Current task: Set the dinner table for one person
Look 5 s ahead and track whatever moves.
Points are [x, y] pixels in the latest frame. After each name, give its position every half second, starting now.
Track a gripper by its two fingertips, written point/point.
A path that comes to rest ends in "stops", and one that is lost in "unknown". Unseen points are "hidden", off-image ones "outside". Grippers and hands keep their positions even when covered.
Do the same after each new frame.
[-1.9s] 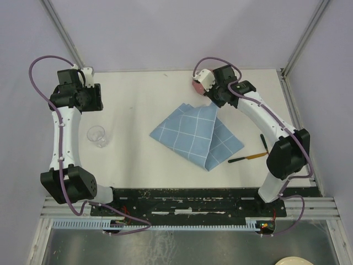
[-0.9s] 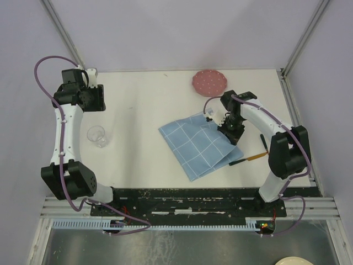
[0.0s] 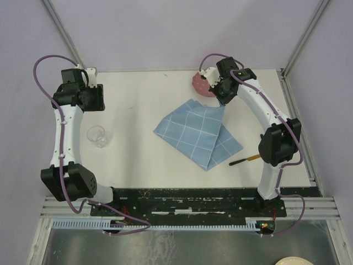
blue checked cloth: [198, 134] [200, 136] [201, 137] [199, 136] [198, 136] [202, 139] stops
robot's left gripper: [94, 107]/[105, 107] [93, 107]/[104, 107] [96, 107]/[107, 107] [120, 117]/[130, 120] [132, 122]/[141, 127] [134, 122]/[142, 127] [132, 124]/[140, 129] [132, 124]/[140, 130] [131, 124]/[140, 130] [130, 124]/[138, 130] [128, 124]/[137, 130]
robot's right gripper: [222, 103]/[222, 103] [230, 125]/[230, 125] [228, 117]/[228, 117] [219, 121]/[219, 121] [225, 134]/[225, 134] [231, 133]/[231, 133] [228, 124]/[228, 124] [231, 129]/[232, 127] [241, 131]/[243, 128] [241, 126]/[243, 124] [228, 157]/[230, 154]

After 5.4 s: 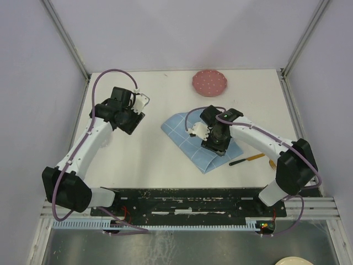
blue checked cloth: [204, 138] [204, 138] [204, 138] [204, 136] [203, 133] [201, 132] stops
robot's left gripper: [124, 123]/[133, 129] [119, 124]/[128, 131] [118, 124]/[127, 131] [118, 123]/[127, 131] [117, 123]/[127, 130] [118, 123]/[127, 130] [115, 124]/[124, 131] [113, 127]/[123, 134] [113, 127]/[123, 134] stops
robot's right gripper: [220, 155]/[222, 148] [215, 161]/[217, 154] [212, 162]/[214, 156] [212, 159]/[212, 159] [208, 152]/[208, 152] [197, 146]/[197, 146] [187, 150]/[187, 149] [199, 155]/[202, 138] [205, 161]/[207, 145] [200, 163]/[203, 149] [201, 160]/[204, 147]

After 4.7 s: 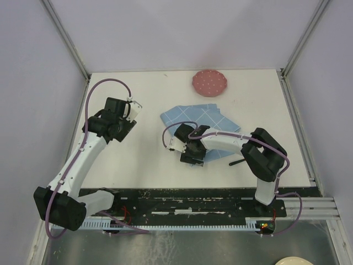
blue checked cloth: [201, 132] [200, 129] [200, 127] [200, 127] [200, 125] [198, 123] [186, 131] [174, 140] stops
robot's left gripper: [111, 126]/[120, 134] [111, 126]/[120, 134] [110, 125]/[119, 133] [109, 123]/[119, 131] [108, 123]/[117, 131] [107, 122]/[116, 130] [106, 122]/[116, 130] [103, 122]/[113, 130] [98, 118]/[109, 126] [107, 121]/[118, 130] [131, 141]/[136, 153]
robot's right gripper: [200, 162]/[203, 149] [202, 158]/[204, 147] [198, 151]/[199, 145] [199, 151]/[201, 143] [198, 147]/[198, 147] [195, 141]/[195, 141] [178, 141]/[178, 141] [154, 149]/[154, 149] [165, 148]/[165, 137] [213, 106]/[219, 96] [231, 110]/[240, 100]

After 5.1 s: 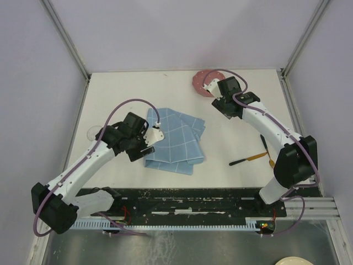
robot's left gripper: [133, 141]/[139, 155] [148, 147]/[151, 164] [156, 154]/[156, 170] [155, 159]/[156, 163] [154, 156]/[154, 163] [153, 156]/[155, 168] [150, 164]/[150, 164] [154, 148]/[154, 148] [155, 145]/[156, 150] [149, 153]/[151, 162] [149, 149]/[151, 159]
robot's right gripper: [231, 111]/[240, 101] [231, 111]/[240, 101] [232, 111]/[241, 101] [233, 111]/[242, 101] [232, 111]/[241, 101] [232, 112]/[241, 102] [232, 111]/[241, 102] [227, 111]/[235, 103] [218, 123]/[227, 112] [211, 133]/[219, 123] [214, 132]/[222, 122]

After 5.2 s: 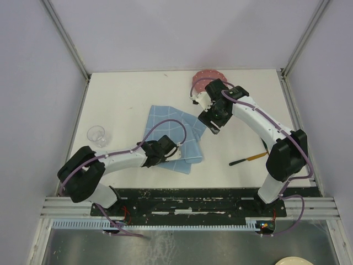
blue checked cloth: [174, 139] [171, 136] [168, 134] [165, 131] [158, 130] [156, 127] [154, 128] [151, 132] [151, 131] [151, 127] [150, 124]
robot's left gripper: [147, 149]/[149, 157] [148, 144]/[148, 144] [147, 125]/[147, 125] [136, 121]/[136, 121] [128, 116]/[128, 116] [132, 103]/[132, 103] [131, 105]/[131, 105] [125, 106]/[125, 106] [125, 104]/[125, 104] [126, 101]/[126, 101] [127, 95]/[127, 95]
robot's right gripper: [214, 132]/[223, 121] [215, 132]/[223, 121] [209, 134]/[219, 123] [189, 137]/[197, 127] [206, 126]/[216, 117] [219, 128]/[229, 119] [197, 115]/[206, 106] [170, 137]/[177, 125] [176, 143]/[182, 130] [203, 142]/[209, 129] [222, 133]/[229, 121]

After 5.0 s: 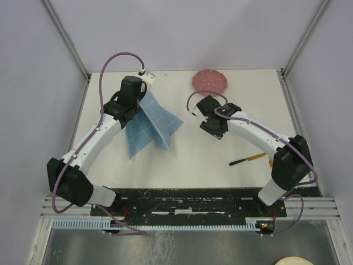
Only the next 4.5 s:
blue checked cloth: [150, 124] [150, 124] [146, 123] [138, 117] [132, 109] [133, 112] [129, 109] [124, 104] [141, 106] [183, 116]
robot's left gripper: [127, 95]/[127, 95] [127, 94]/[127, 94] [124, 95]/[124, 95] [119, 74]/[119, 74] [117, 66]/[117, 66] [117, 64]/[117, 64] [112, 58]/[112, 58] [102, 58]/[102, 58] [135, 60]/[135, 60] [180, 74]/[180, 74]
robot's right gripper: [222, 133]/[229, 121] [217, 124]/[224, 114] [217, 125]/[224, 115] [219, 123]/[227, 113] [224, 121]/[231, 111] [229, 118]/[237, 109] [228, 116]/[237, 107] [227, 114]/[235, 105] [231, 113]/[240, 105] [244, 110]/[254, 102]

